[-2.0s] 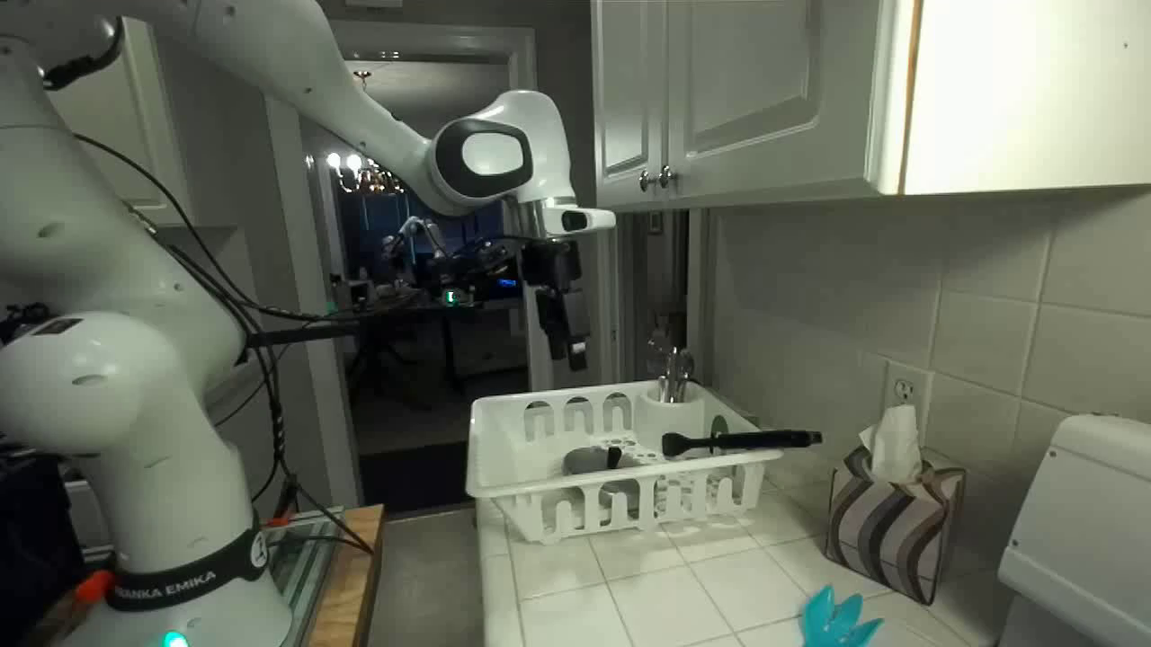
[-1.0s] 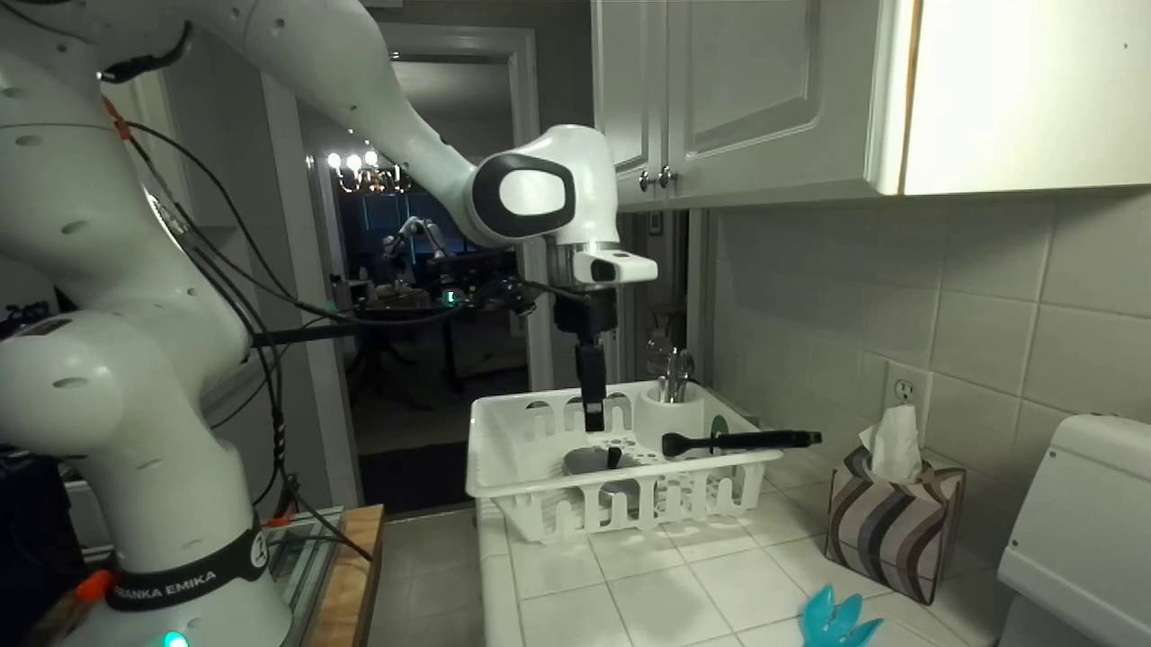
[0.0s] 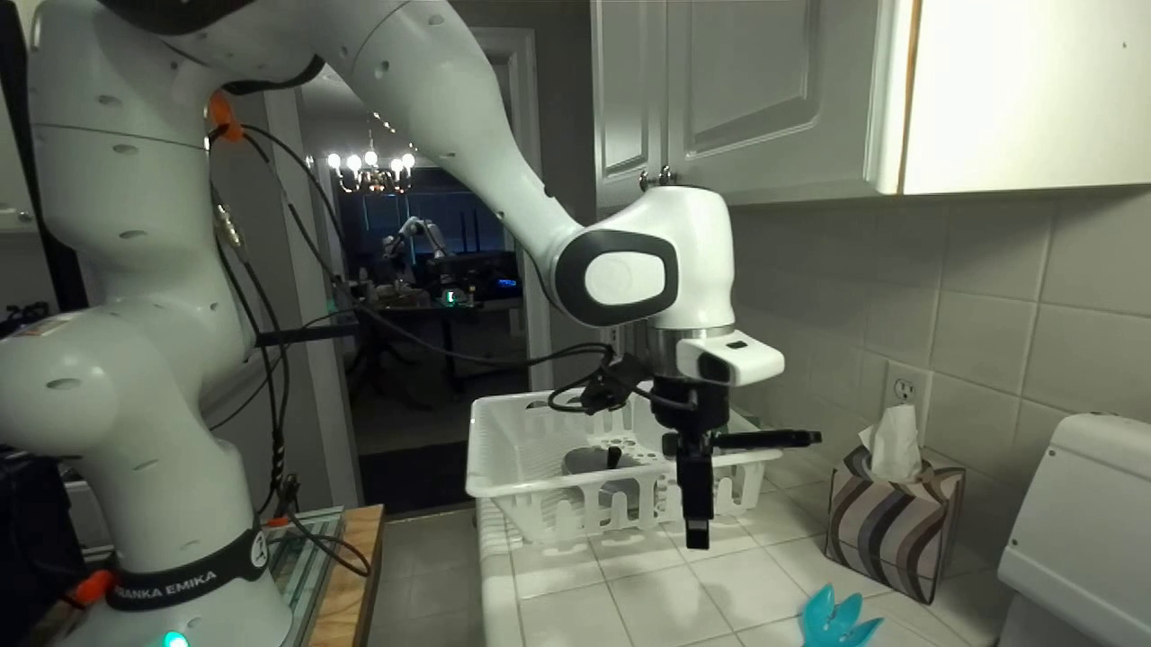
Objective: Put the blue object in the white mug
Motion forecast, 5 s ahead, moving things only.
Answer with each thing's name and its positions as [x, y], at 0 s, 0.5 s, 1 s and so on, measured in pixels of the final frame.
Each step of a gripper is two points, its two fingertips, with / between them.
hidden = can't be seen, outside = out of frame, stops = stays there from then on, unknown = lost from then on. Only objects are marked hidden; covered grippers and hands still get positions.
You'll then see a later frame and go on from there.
blue pasta spoon: [833, 627] [833, 627] [833, 627] [833, 627] [833, 627] [833, 627] [829, 625] [819, 618] [810, 617] [818, 631] [818, 631]
gripper: [697, 546]/[693, 502] [744, 592]/[741, 541] [768, 599]/[745, 553] [816, 642]/[772, 585] outside/[775, 591] outside/[776, 605] outside/[782, 617] outside/[794, 637] [805, 633]/[802, 628] [796, 627]/[795, 626] outside/[783, 616]

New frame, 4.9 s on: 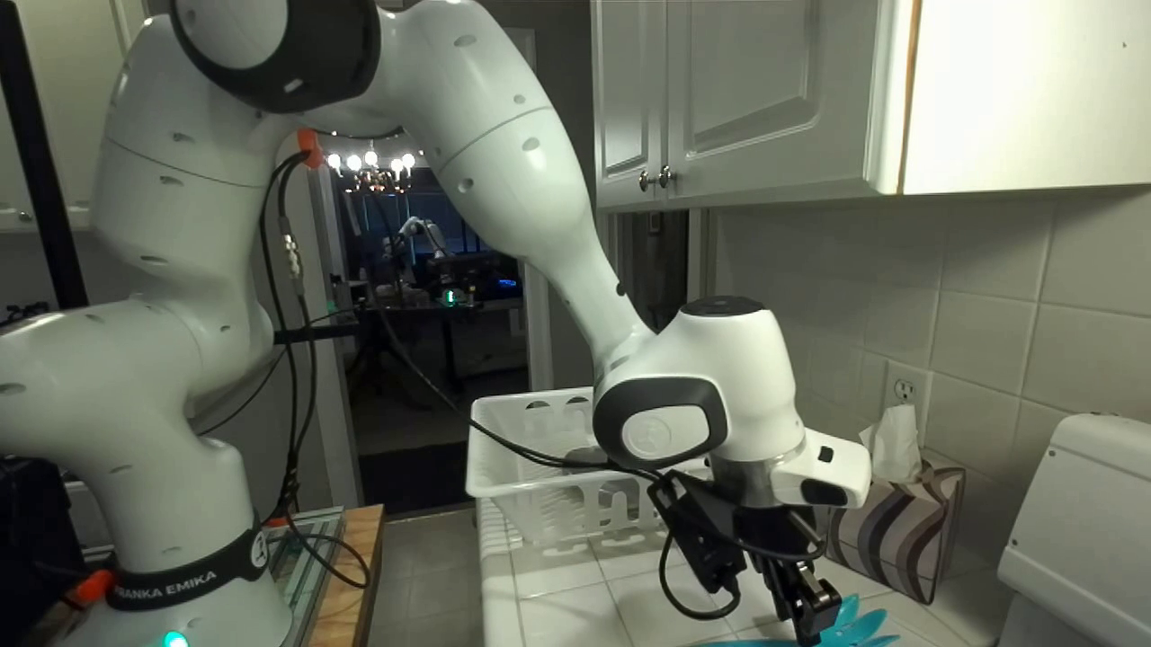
blue pasta spoon: [818, 631] [818, 631] [815, 631] [807, 624] [795, 585] [777, 517] [750, 462] [720, 420] [696, 395] stops
gripper: [809, 644]/[789, 619] outside/[767, 608] outside/[766, 630] outside/[778, 638] [793, 611]/[783, 598] [767, 529]/[760, 518] [746, 475]/[741, 466] [716, 430]/[714, 422] [692, 407]/[692, 399] stops

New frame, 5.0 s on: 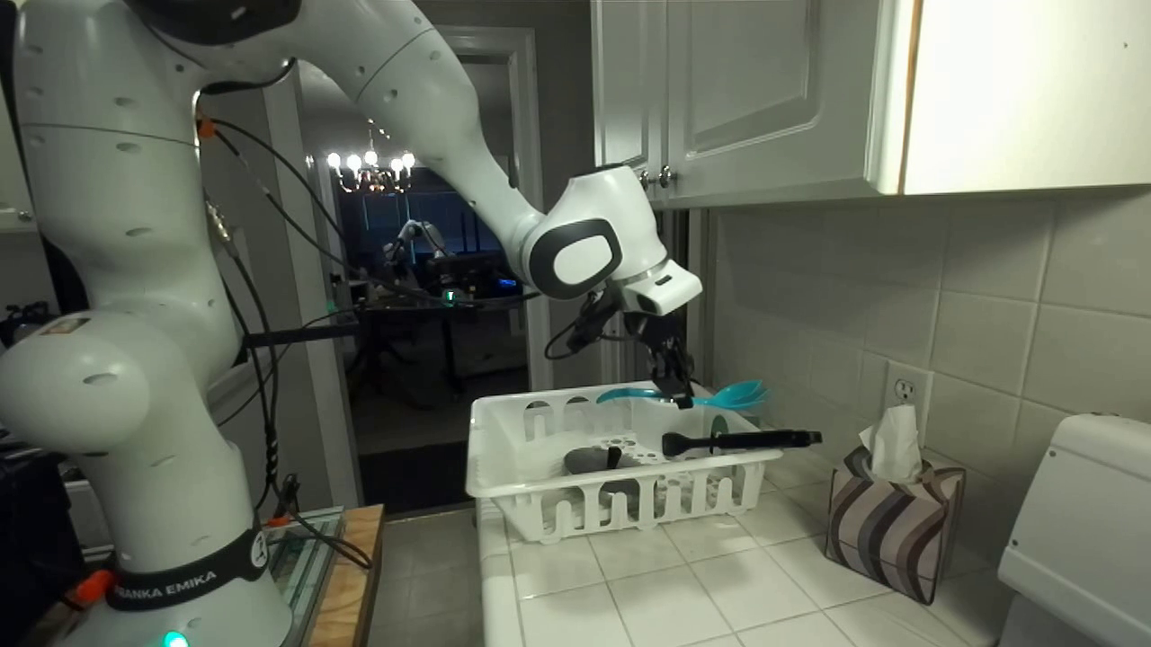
blue pasta spoon: [692, 397] [692, 386] [692, 376] [695, 369] [700, 365] [704, 369] [715, 362] [717, 359] [713, 363] [708, 367] [706, 373]
gripper: [687, 406]/[688, 398] [693, 402]/[695, 395] [687, 386]/[689, 379] [692, 377]/[693, 371] [697, 374]/[697, 368] [703, 381]/[703, 374] [716, 369]/[715, 363] [718, 367]/[717, 361] [711, 374]/[710, 369] [706, 377]/[706, 372] [704, 382]/[703, 377]

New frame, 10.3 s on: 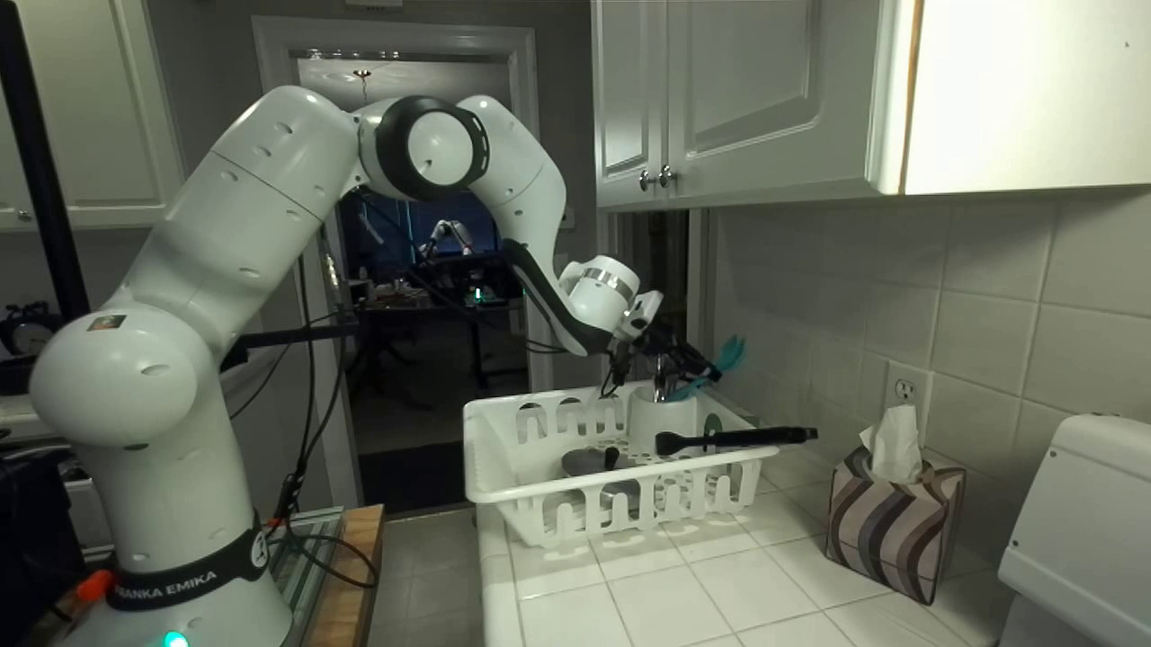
blue pasta spoon: [707, 376] [698, 366] [689, 367] [684, 369] [681, 371] [683, 374] [691, 379] stops
gripper: [719, 376]/[717, 373] [711, 365]/[709, 362] [698, 367]/[696, 364] [694, 373]/[692, 370] [690, 372]/[689, 369] [686, 376]/[684, 367] [679, 372]/[676, 353] [668, 372]/[663, 352] [653, 378]/[649, 364] [648, 378]/[639, 360] [638, 392]/[629, 370]

